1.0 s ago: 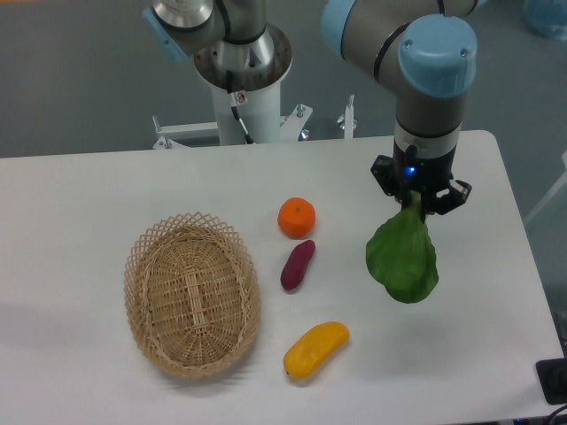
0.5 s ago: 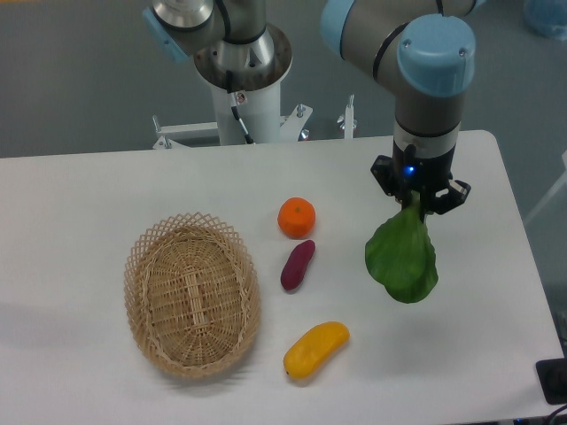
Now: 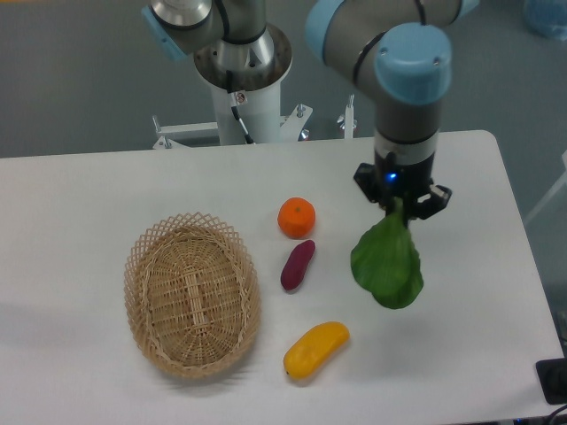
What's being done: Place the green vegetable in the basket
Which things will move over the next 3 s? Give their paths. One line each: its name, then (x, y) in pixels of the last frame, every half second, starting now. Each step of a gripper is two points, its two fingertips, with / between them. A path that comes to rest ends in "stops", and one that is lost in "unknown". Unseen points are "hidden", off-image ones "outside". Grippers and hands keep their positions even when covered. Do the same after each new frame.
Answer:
green leafy vegetable: (388, 255) (307, 309) (226, 322) (186, 324) (185, 321) (190, 321) (195, 321)
gripper: (409, 223)/(392, 217) (327, 273)/(310, 269) (223, 294)/(207, 289) (206, 294)/(192, 288) (208, 294)/(192, 286) (225, 296)/(183, 278) (246, 306)/(200, 290)

